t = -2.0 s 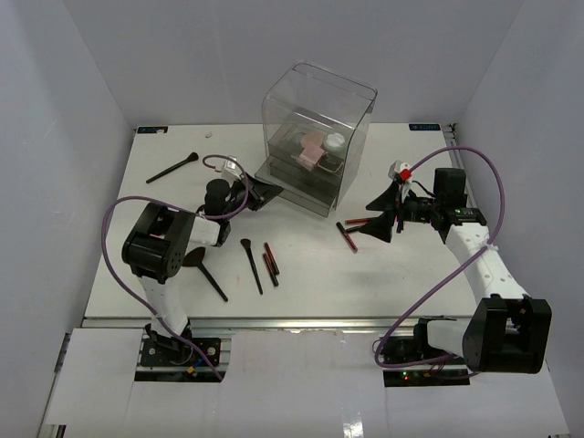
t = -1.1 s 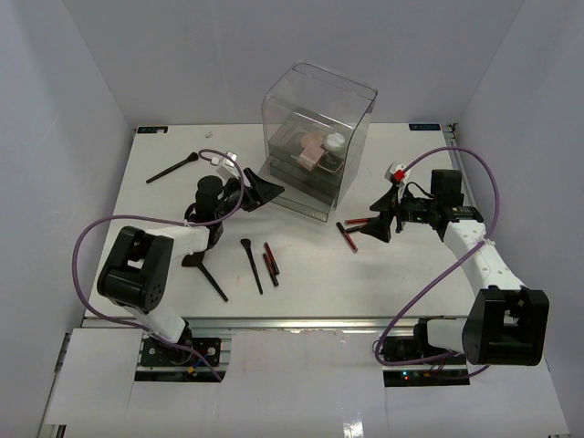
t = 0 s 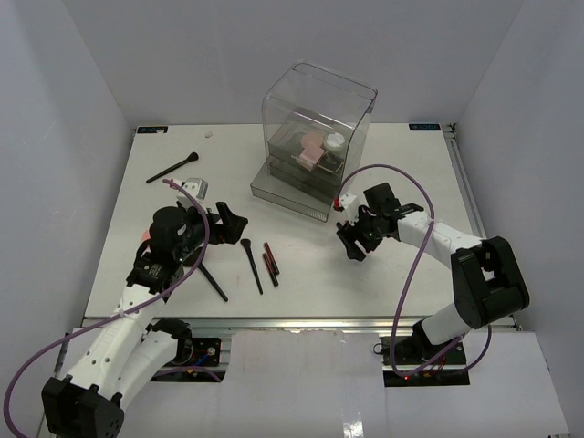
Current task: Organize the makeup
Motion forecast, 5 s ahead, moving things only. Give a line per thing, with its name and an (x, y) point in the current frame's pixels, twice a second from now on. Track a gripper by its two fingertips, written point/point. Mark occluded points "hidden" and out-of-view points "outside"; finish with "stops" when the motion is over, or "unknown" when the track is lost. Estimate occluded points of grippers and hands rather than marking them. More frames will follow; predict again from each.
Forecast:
red lip gloss with black cap: (347, 237) (347, 237) (342, 238) (337, 244) (319, 220) (304, 195) (299, 203) (295, 208) stops
red lip gloss with black cap: (272, 258) (272, 258) (272, 258) (272, 258) (272, 258) (272, 258) (272, 258) (272, 258) (273, 258) (276, 257) (285, 253)
robot's left gripper: (220, 214)/(246, 218) (219, 214)/(246, 218) (219, 214)/(246, 218) (220, 214)/(246, 218) (223, 216)/(249, 220) (247, 232)/(256, 232) (261, 260)/(273, 255) (263, 263)/(273, 259) stops
robot's right gripper: (349, 256)/(361, 241) (349, 254)/(357, 245) (352, 249)/(354, 246) (352, 254)/(353, 251) (324, 209)/(325, 206) (314, 201)/(321, 189) (327, 232)/(333, 211) (339, 235)/(345, 215) stops

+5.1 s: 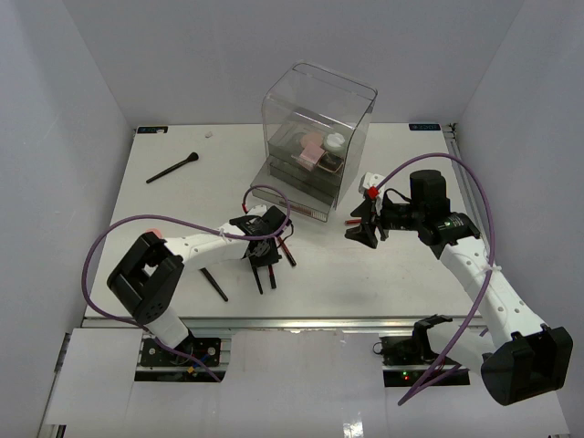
red lip gloss with black cap: (271, 272) (280, 224) (291, 182) (300, 179) (304, 180) (297, 189) (289, 199) stops
red lip gloss with black cap: (287, 252) (291, 249) (293, 247) (294, 247) (294, 247) (294, 247) (291, 250) (278, 259) (281, 216) (288, 180) (306, 180)
robot's left gripper: (267, 262)/(271, 261) (286, 189)/(290, 188) (276, 176)/(279, 173) (276, 189)/(289, 175) (266, 224)/(276, 218) (281, 249)/(295, 244) (283, 246)/(293, 243) (278, 254)/(280, 253) (280, 212)/(282, 211) (283, 176)/(288, 171) (276, 179)/(288, 168)
robot's right gripper: (344, 234)/(350, 215) (352, 230)/(358, 212) (352, 232)/(359, 212) (353, 231)/(361, 211) (355, 231)/(363, 210) (357, 230)/(366, 209) (357, 229)/(366, 209) (358, 229)/(368, 209) (359, 229)/(368, 209) (360, 228)/(371, 208) (360, 247)/(366, 219)

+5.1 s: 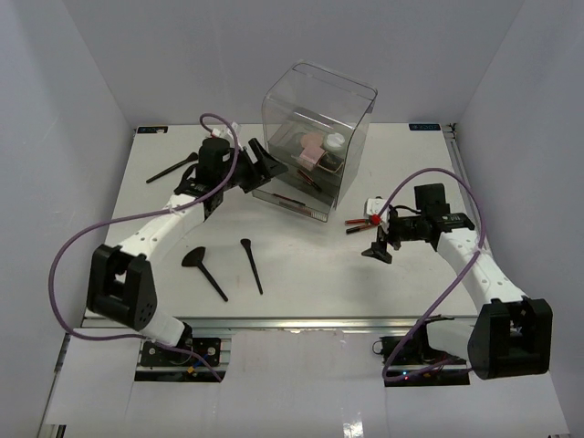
red lip gloss with black cap: (309, 180) (307, 182) (295, 191) (290, 195) stops
red lip gloss with black cap: (362, 227) (362, 227) (362, 227) (363, 228) (364, 231) (365, 238) (346, 232) (309, 201) (316, 194) (312, 197) (309, 200)
robot's left gripper: (269, 178)/(287, 168) (238, 190)/(262, 199) (234, 191)/(259, 200) stops
robot's right gripper: (361, 252)/(365, 223) (370, 241)/(368, 221) (363, 238)/(361, 224) (361, 237)/(359, 224) (361, 239)/(358, 229) (362, 241)/(361, 235) (344, 245)/(343, 242) (294, 195)/(295, 191) (301, 205)/(304, 188) (360, 238)/(356, 215) (360, 228)/(357, 211)

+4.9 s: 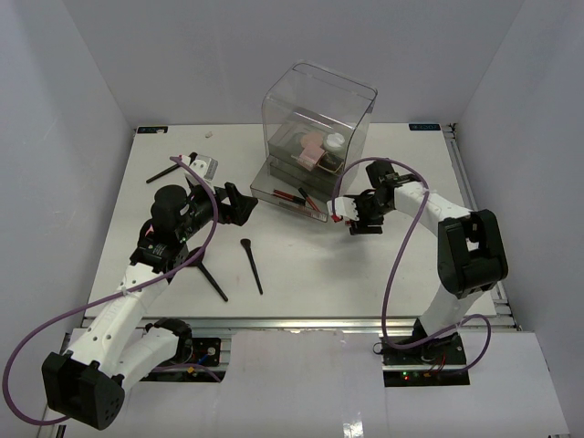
clear organizer drawer: (298, 184) (298, 184) (298, 184) (298, 184) (298, 184) (298, 184) (299, 183) (300, 182) (309, 169) (312, 165) (314, 164)
red lip gloss with black cap: (295, 208) (295, 208) (295, 208) (295, 208) (295, 208) (295, 208) (296, 206) (298, 202) (307, 187) hidden hidden
red lip gloss with black cap: (289, 199) (289, 199) (289, 199) (289, 199) (289, 199) (289, 199) (290, 196) (291, 192) (300, 176) hidden hidden
red lip gloss with black cap: (290, 195) (290, 195) (290, 195) (290, 195) (290, 195) (290, 195) (291, 192) (292, 188) (301, 173) hidden hidden
red lip gloss with black cap: (309, 200) (309, 200) (309, 200) (309, 200) (309, 200) (309, 200) (310, 197) (311, 194) (315, 183) hidden hidden
red lip gloss with black cap: (362, 221) (362, 221) (362, 223) (361, 222) (313, 194) (307, 197) (307, 199) (306, 200) (312, 185) hidden hidden
robot's left gripper: (231, 190)/(256, 198) (230, 190)/(256, 198) (230, 190)/(256, 198) (230, 190)/(256, 198) (229, 190)/(255, 198) (248, 198)/(251, 198) (267, 221)/(267, 221) (289, 209)/(289, 209) (294, 182)/(294, 182) (300, 178)/(300, 178) (303, 176)/(303, 176)
robot's right gripper: (361, 233)/(357, 214) (360, 226)/(358, 215) (360, 227)/(359, 222) (360, 228)/(360, 224) (301, 193)/(301, 190) (302, 192)/(306, 181) (311, 189)/(316, 172) (353, 195)/(361, 178) (351, 200)/(358, 184) stops

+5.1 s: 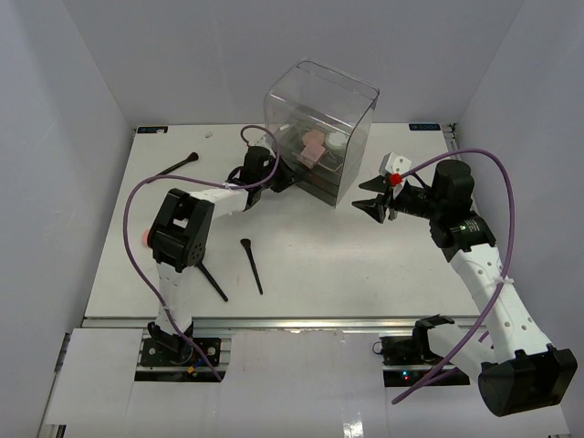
robot's left gripper: (302, 178)/(302, 178) (291, 178)/(298, 174) (293, 169)/(301, 165) (276, 177)/(284, 172) (196, 192)/(218, 180) (165, 219)/(192, 206) (169, 235)/(194, 217) (141, 260)/(159, 236) (139, 255)/(157, 233) (140, 251)/(158, 229) (141, 250)/(159, 229)
robot's right gripper: (352, 201)/(359, 185) (351, 203)/(358, 187) (350, 206)/(357, 190) (331, 228)/(337, 199) (298, 215)/(306, 188) (295, 184)/(302, 164) (287, 184)/(296, 162) (278, 198)/(289, 169) (277, 213)/(286, 182) (278, 219)/(286, 188) (278, 220)/(285, 190)

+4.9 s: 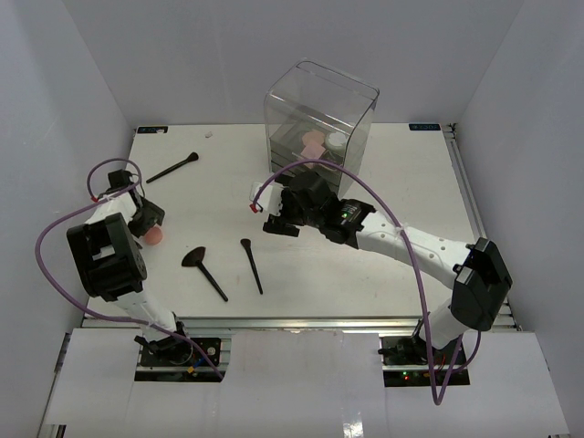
round pink makeup puff: (152, 235) (151, 238) (181, 220) (187, 220) (189, 220) (192, 218) (216, 211) (251, 192) (270, 179) hidden hidden
clear curved organizer lid: (315, 115) (315, 115) (315, 115) (315, 115) (316, 115) (316, 115) (315, 113) (313, 110) (312, 106) (312, 103) (312, 101)
robot's left gripper: (139, 247)/(157, 225) (146, 246)/(159, 232) (176, 227)/(187, 213) (185, 227)/(196, 214) (186, 226)/(197, 212) (187, 225)/(198, 212) (208, 223)/(218, 210) (261, 193)/(270, 182) (283, 168)/(290, 156) (293, 153)/(298, 143) (297, 144)/(304, 137)
robot's right gripper: (278, 220)/(285, 189) (278, 220)/(285, 190) (279, 200)/(281, 175) (295, 170)/(297, 152) (300, 163)/(301, 153) (301, 156)/(302, 155) (300, 158)/(300, 158) (295, 151)/(295, 151) (294, 149)/(294, 149) (293, 144)/(293, 144) (293, 143)/(293, 143)

